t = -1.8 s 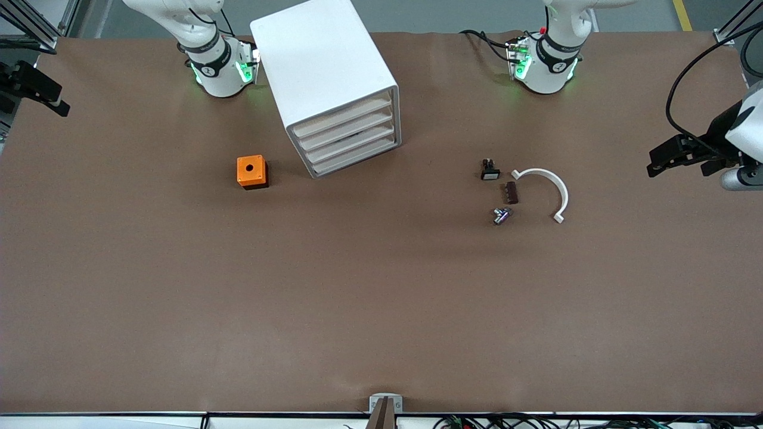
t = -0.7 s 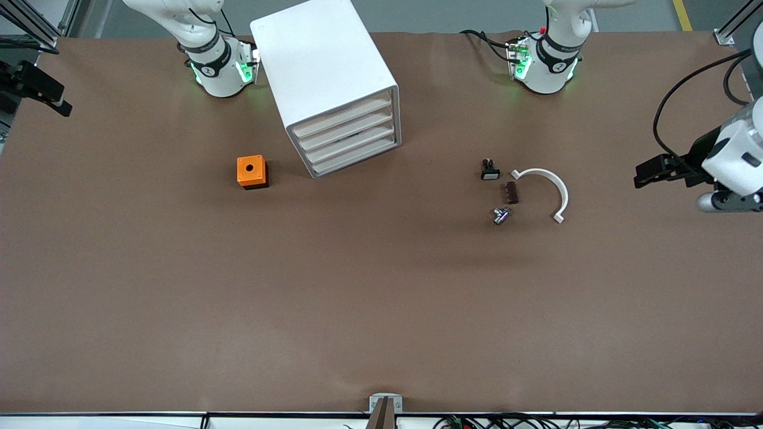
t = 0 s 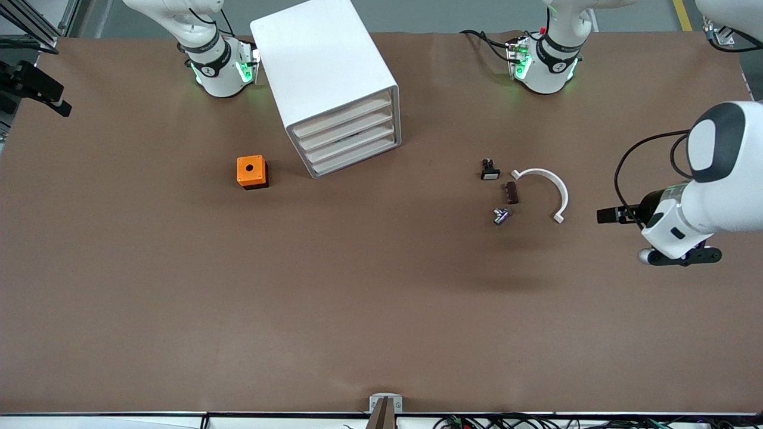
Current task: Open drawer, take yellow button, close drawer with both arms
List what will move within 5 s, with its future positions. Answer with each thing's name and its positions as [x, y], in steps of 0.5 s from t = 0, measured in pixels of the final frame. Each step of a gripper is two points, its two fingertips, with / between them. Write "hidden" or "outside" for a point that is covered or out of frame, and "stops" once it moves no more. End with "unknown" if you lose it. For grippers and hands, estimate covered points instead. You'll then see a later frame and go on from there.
robot's left gripper: [600, 218]/[640, 216] [576, 228]/[614, 219] [541, 228]/[575, 212] [500, 215]/[527, 189] [457, 200]/[476, 167] [433, 184]/[442, 152] [408, 152]/[412, 125] [399, 132]/[401, 108] [389, 122]/[390, 110] [377, 121]/[378, 107] [369, 109]/[369, 96]

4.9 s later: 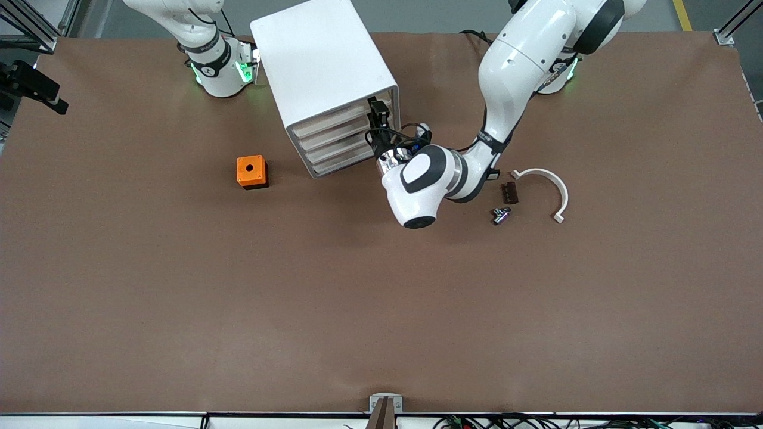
white cabinet drawer: [343, 113] [343, 113] [343, 113] [345, 117] [348, 126] [352, 134] [355, 139] stops
yellow button with black body: hidden hidden hidden hidden [351, 138] [356, 145] [361, 152] stops
robot's left gripper: [370, 111]/[370, 98] [368, 105]/[368, 98] [368, 104]/[368, 99] [371, 111]/[371, 106] [379, 131]/[380, 126] [390, 153]/[390, 148] [395, 160]/[395, 154] [399, 176]/[400, 155] [402, 186]/[410, 157] [417, 201]/[434, 170] [437, 223]/[460, 195]
robot's right gripper: [13, 106]/[64, 110] [13, 106]/[64, 110] [13, 107]/[64, 110] [9, 110]/[61, 113] [11, 116]/[62, 120] [29, 145]/[77, 148] [51, 171]/[95, 175] [88, 155]/[128, 172] [166, 128]/[199, 154] [233, 108]/[263, 137] [312, 97]/[339, 124]

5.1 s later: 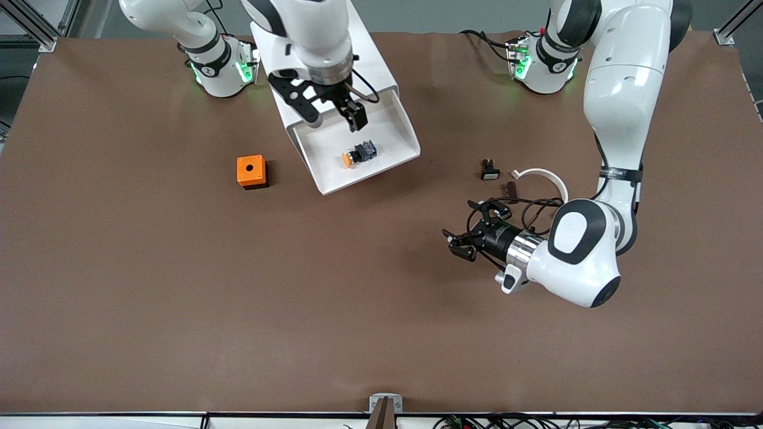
yellow button with black body: [360, 154] [360, 154] [360, 154] [360, 154] [360, 154] [357, 160] [339, 170] [260, 202] [180, 233] [129, 250] [136, 253]
robot's left gripper: [443, 230]/[467, 203] [447, 248]/[472, 224] [462, 250]/[490, 227] [446, 253]/[476, 231] [435, 246]/[466, 225] [431, 243]/[463, 222] [431, 243]/[463, 222] [409, 226]/[442, 209] [390, 211]/[424, 196] [379, 200]/[413, 187] [373, 194]/[407, 182]
robot's right gripper: [327, 101]/[354, 128] [347, 112]/[373, 137] [352, 124]/[376, 150] [352, 135]/[374, 161] [353, 138]/[374, 164] [361, 150]/[370, 161] [343, 156]/[353, 168] [238, 186]/[252, 197] [158, 232]/[173, 238] [130, 239]/[143, 242] [135, 243]/[148, 246]

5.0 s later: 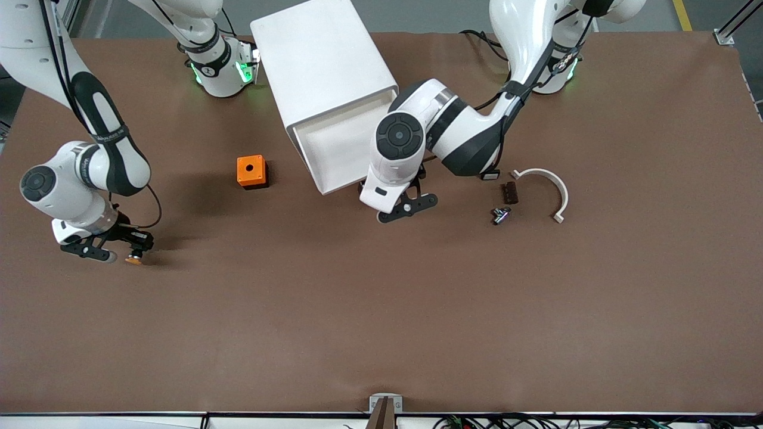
white cabinet drawer: [355, 139] [355, 139] [352, 134] [349, 128] [346, 122] [344, 116] stops
robot's left gripper: [373, 194]/[407, 182] [364, 185]/[398, 174] [360, 181]/[395, 171] [349, 168]/[383, 159] [338, 150]/[372, 142] [330, 132]/[363, 125] [330, 132]/[362, 124] [335, 145]/[367, 136] [361, 178]/[394, 164] [423, 210]/[454, 189] [487, 236]/[516, 210]
robot's right gripper: [135, 243]/[148, 246] [131, 247]/[154, 250] [104, 235]/[136, 238] [77, 198]/[115, 205] [48, 168]/[93, 174] [41, 171]/[88, 175] [27, 171]/[77, 174] [12, 141]/[64, 146] [11, 123]/[63, 127] [23, 115]/[74, 119] [25, 116]/[74, 119]

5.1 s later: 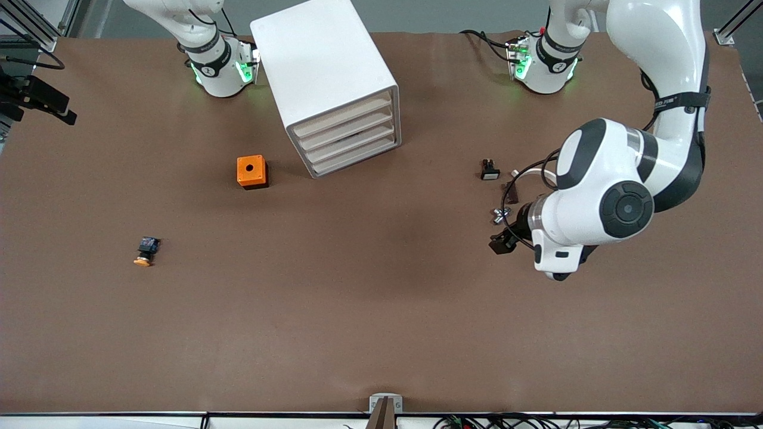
robot's left gripper: [494, 239]/[522, 212] [521, 236]/[556, 222] [579, 212]/[616, 210] [612, 186]/[651, 184] [625, 180]/[667, 178] [638, 184]/[683, 183] [647, 190]/[693, 189] [651, 187]/[698, 185] [650, 178]/[698, 177] stops

